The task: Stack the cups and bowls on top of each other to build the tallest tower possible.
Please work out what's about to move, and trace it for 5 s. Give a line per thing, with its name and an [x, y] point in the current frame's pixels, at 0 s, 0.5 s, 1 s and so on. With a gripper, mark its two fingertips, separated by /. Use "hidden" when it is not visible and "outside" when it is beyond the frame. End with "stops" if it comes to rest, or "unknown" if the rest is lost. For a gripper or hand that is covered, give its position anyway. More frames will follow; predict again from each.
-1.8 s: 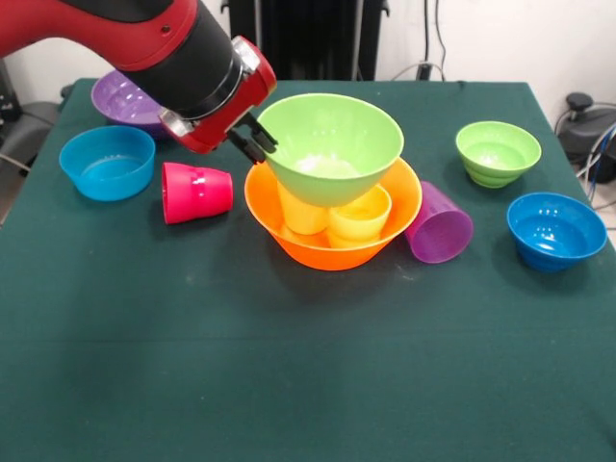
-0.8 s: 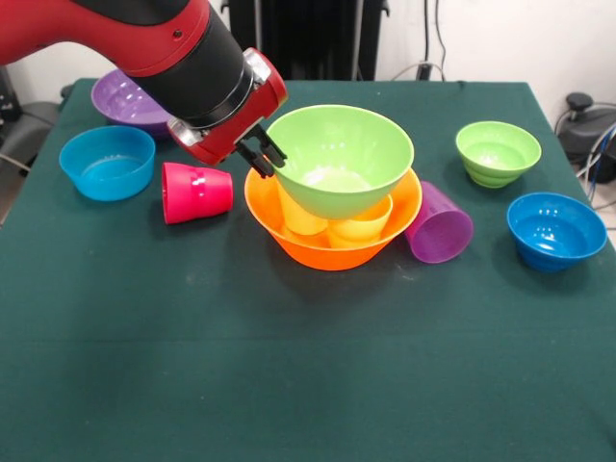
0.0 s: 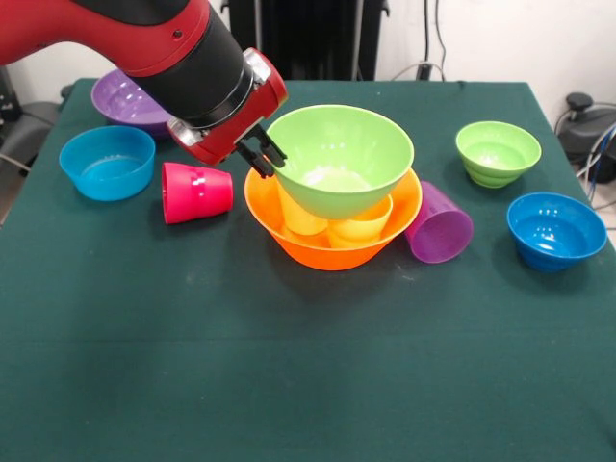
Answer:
black two-finger gripper: [270, 175]/[283, 163] [270, 175]/[283, 163] [270, 175]/[283, 163] [262, 183]/[291, 155] [258, 188]/[298, 151] [263, 189]/[303, 152] [264, 185]/[305, 147] [256, 174]/[299, 136] [258, 169]/[303, 129] [273, 184]/[322, 144] [265, 185]/[322, 145]

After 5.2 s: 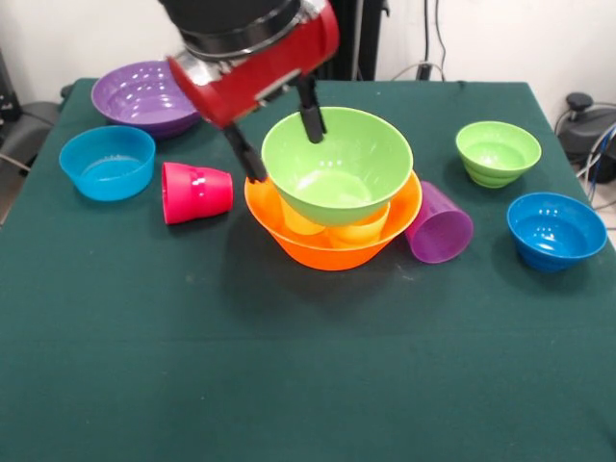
black two-finger gripper: [258, 180]/[318, 140] [191, 149]/[256, 112] [155, 142]/[223, 101] [140, 164]/[203, 126] [146, 197]/[200, 162] [160, 197]/[208, 158] [150, 184]/[194, 139] [128, 183]/[173, 139] [133, 190]/[177, 145] [155, 194]/[194, 148] [171, 178]/[203, 132]

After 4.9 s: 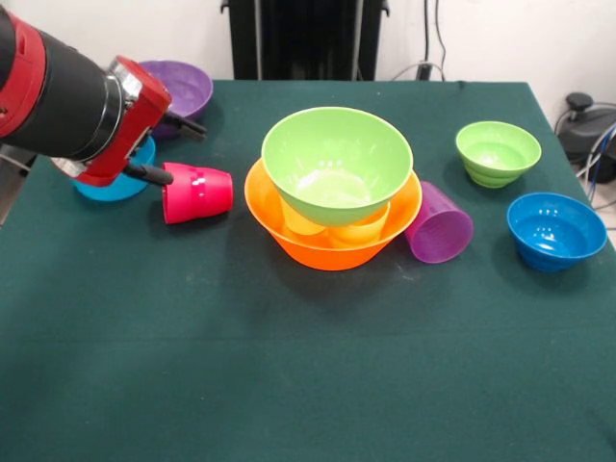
black two-finger gripper: [171, 180]/[204, 135] [167, 168]/[198, 123] [159, 176]/[190, 132] [158, 183]/[190, 141] [168, 188]/[198, 149] [175, 192]/[204, 152] [175, 193]/[204, 153] [166, 196]/[195, 158] [140, 198]/[172, 162] [110, 195]/[142, 161] [97, 187]/[128, 153]

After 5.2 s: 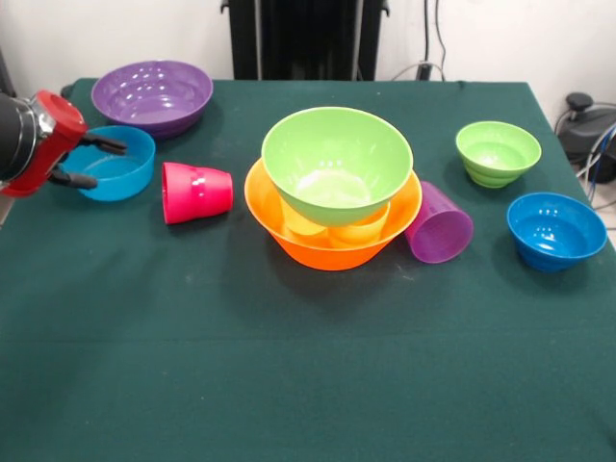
pink cup: [196, 193] [196, 193] [196, 193] [200, 193] [209, 192] [218, 189] [223, 187] [226, 184] [231, 179] [237, 176] [235, 175]
black two-finger gripper: [96, 183]/[126, 149] [120, 184]/[145, 147] [151, 182]/[175, 145] [170, 186]/[192, 148] [181, 195]/[202, 157] [188, 202]/[209, 165] [193, 202]/[214, 166] [198, 199]/[219, 163] [211, 196]/[231, 160] [231, 198]/[252, 160] [225, 195]/[246, 158]

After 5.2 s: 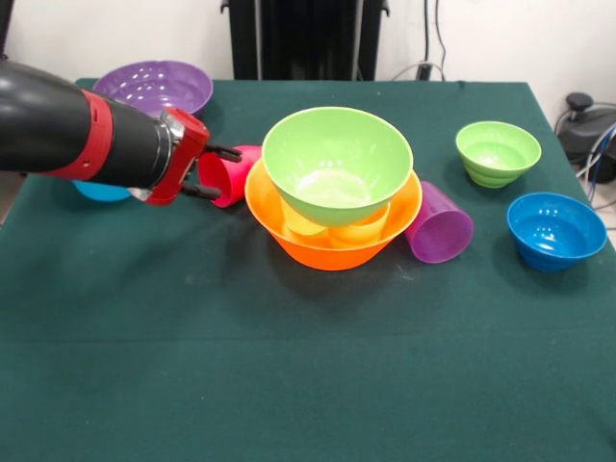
pink cup: [233, 174] [231, 172] [228, 170] [226, 167] [225, 165] [223, 164] [223, 161] stops
black two-finger gripper: [219, 193]/[241, 156] [211, 190]/[232, 153] [202, 185]/[224, 149] [206, 164]/[227, 127] [212, 153]/[233, 115] [215, 152]/[237, 114] [207, 145]/[227, 108] [190, 132]/[210, 96] [187, 142]/[209, 108] [190, 162]/[216, 130] [193, 164]/[218, 132]

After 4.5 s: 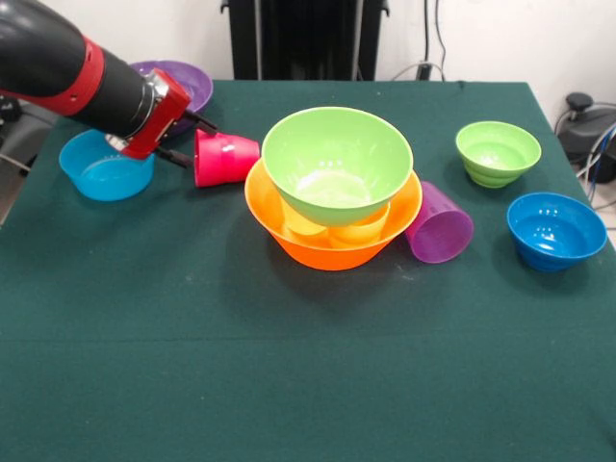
pink cup: [225, 158] [227, 159] [227, 156] [227, 156] [226, 155] [222, 153] [202, 143] [165, 136] [145, 136] [137, 119] [127, 99]
black two-finger gripper: [191, 164]/[217, 132] [193, 164]/[218, 132] [204, 159]/[229, 125] [219, 157]/[244, 125] [225, 157]/[246, 132] [231, 141]/[243, 130] [217, 131]/[227, 123] [185, 125]/[196, 117] [170, 126]/[182, 118] [168, 109]/[181, 102] [163, 93]/[176, 86]

